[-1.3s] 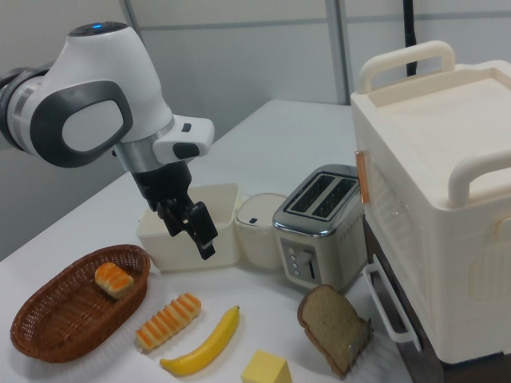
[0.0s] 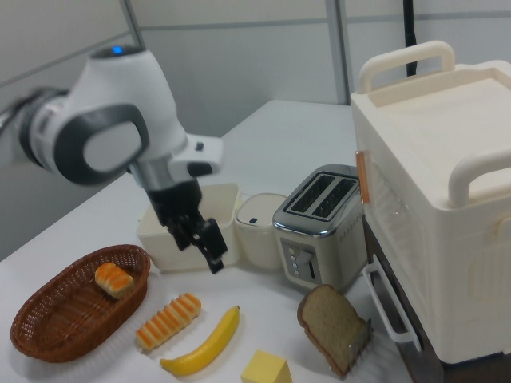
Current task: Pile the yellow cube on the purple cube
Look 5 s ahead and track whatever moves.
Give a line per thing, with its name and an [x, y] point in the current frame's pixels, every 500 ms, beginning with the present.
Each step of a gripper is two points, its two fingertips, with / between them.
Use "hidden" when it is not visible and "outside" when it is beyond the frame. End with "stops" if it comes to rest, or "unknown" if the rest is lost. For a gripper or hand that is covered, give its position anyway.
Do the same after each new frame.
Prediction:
yellow cube: [267, 372] [267, 372] [267, 372] [267, 372] [267, 372] [267, 372] [266, 372] [264, 374] [268, 375] [277, 378] [286, 380]
gripper: [218, 270]/[189, 249] [238, 328]/[211, 303] [266, 373]/[241, 342] outside/[260, 359] [289, 381]/[260, 357] [282, 373]/[254, 350] [281, 373]/[252, 351] [284, 381]/[255, 359] [282, 378]/[262, 364] [293, 366]/[275, 347] outside/[296, 360]

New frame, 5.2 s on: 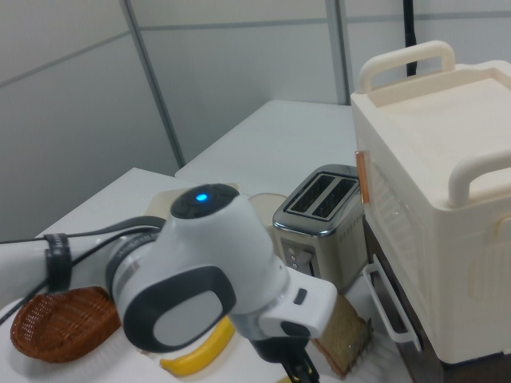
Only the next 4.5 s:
gripper: outside/[308, 380] outside outside outside outside outside outside [316, 366]/[293, 324] [290, 325]/[265, 291] [227, 261]/[202, 235]

